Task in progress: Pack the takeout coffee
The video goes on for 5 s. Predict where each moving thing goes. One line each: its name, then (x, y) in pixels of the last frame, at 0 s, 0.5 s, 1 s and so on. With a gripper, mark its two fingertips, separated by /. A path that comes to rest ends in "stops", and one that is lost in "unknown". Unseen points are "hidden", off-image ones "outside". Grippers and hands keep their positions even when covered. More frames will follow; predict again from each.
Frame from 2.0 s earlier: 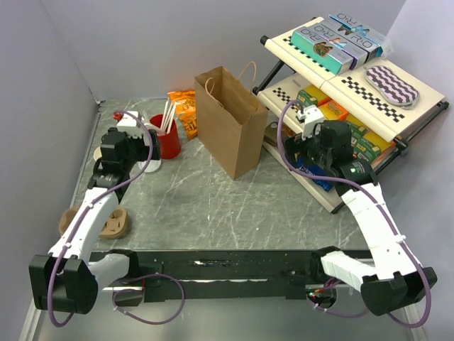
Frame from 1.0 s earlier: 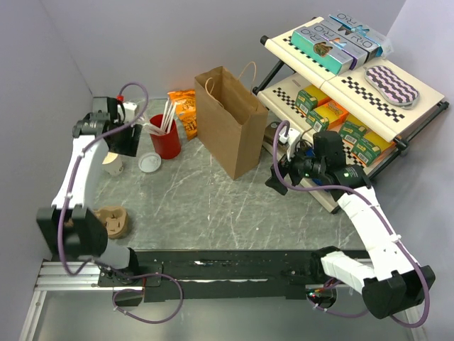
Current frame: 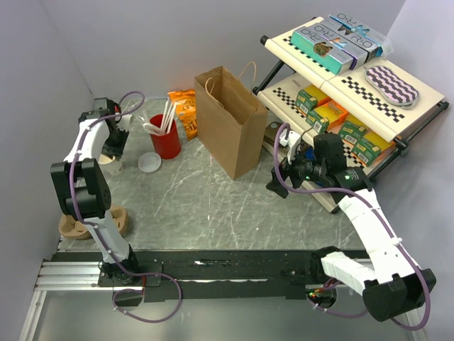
white paper cup: (111, 161) (116, 173) (185, 189) (204, 193) (209, 193) stops
robot's left gripper: (113, 158)/(119, 159) (123, 167)/(123, 167) (186, 188)/(186, 188) (210, 196)/(210, 196) (211, 194)/(213, 199) (180, 152)/(188, 164) (155, 168)/(162, 173) (156, 162)/(161, 166) (155, 160)/(162, 164) (155, 163)/(160, 166) (157, 166)/(160, 169)
robot's right gripper: (267, 186)/(281, 167) (266, 185)/(280, 167) (265, 184)/(280, 167) (267, 180)/(281, 163) (268, 180)/(283, 162) (267, 176)/(282, 157) stops

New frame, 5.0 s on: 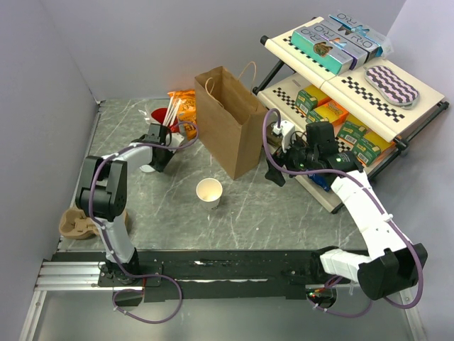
white plastic lid: (150, 162) (150, 164) (175, 159) (214, 182) (213, 183) (211, 185) stops
robot's left gripper: (157, 166)/(161, 169) (159, 168)/(159, 168) (177, 166)/(177, 166) (213, 190)/(213, 190) (210, 188)/(210, 188) (209, 187)/(209, 187) (207, 186)/(208, 187) (204, 187)/(205, 187) (210, 186)/(214, 195) (211, 194)/(215, 202) (213, 189)/(217, 197)
robot's right gripper: (266, 176)/(281, 158) (266, 176)/(281, 158) (262, 177)/(276, 160) (244, 182)/(253, 168) (234, 193)/(242, 179) (229, 188)/(240, 176) (226, 187)/(238, 177) (225, 188)/(237, 178) (231, 187)/(243, 172) (248, 171)/(265, 157) (252, 169)/(269, 156)

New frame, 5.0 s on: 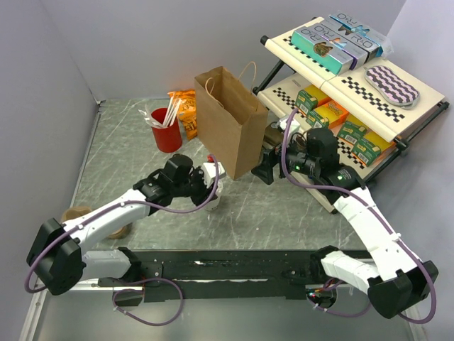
robot's left gripper: (213, 189)/(217, 197) (217, 189)/(221, 196) (221, 191)/(223, 195) (222, 192)/(222, 192) (218, 193)/(218, 193) (210, 176)/(210, 176) (207, 183)/(207, 183) (204, 184)/(204, 184) (206, 181)/(206, 181) (204, 179)/(204, 179) (203, 177)/(203, 177)
robot's right gripper: (252, 169)/(269, 156) (251, 170)/(268, 157) (251, 170)/(268, 157) (251, 172)/(268, 159) (251, 172)/(268, 159) (244, 178)/(257, 164) (231, 189)/(239, 174) (218, 188)/(224, 171) (216, 191)/(221, 173) (213, 189)/(218, 172) (208, 184)/(213, 168)

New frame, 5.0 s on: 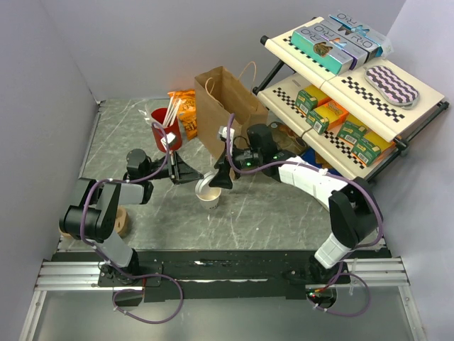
robot's left gripper: (203, 177)/(203, 177) (202, 178)/(202, 178) (200, 171)/(202, 173) (214, 186)/(218, 196) (211, 188)/(216, 197) (213, 193)/(216, 198) (215, 196)/(215, 196) (208, 179)/(208, 179) (206, 181)/(206, 181) (201, 177)/(201, 177) (202, 177)/(202, 177)
robot's right gripper: (208, 184)/(214, 167) (205, 184)/(210, 166) (210, 178)/(215, 161) (244, 161)/(257, 144) (251, 162)/(266, 145) (251, 163)/(266, 146) (250, 164)/(265, 147) (246, 164)/(259, 147) (231, 177)/(237, 159) (217, 183)/(219, 166) (216, 187)/(220, 168)

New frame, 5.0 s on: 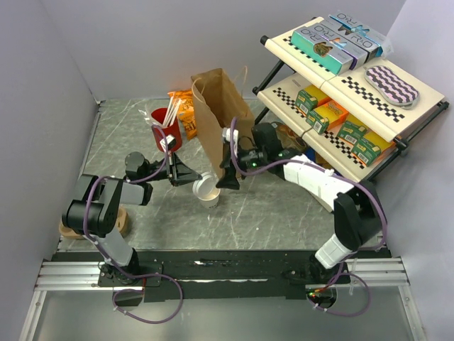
robot's right gripper: (215, 185)/(219, 167) (209, 193)/(212, 170) (219, 176)/(226, 155) (210, 192)/(211, 169) (207, 192)/(208, 170) (204, 188)/(206, 169) stops

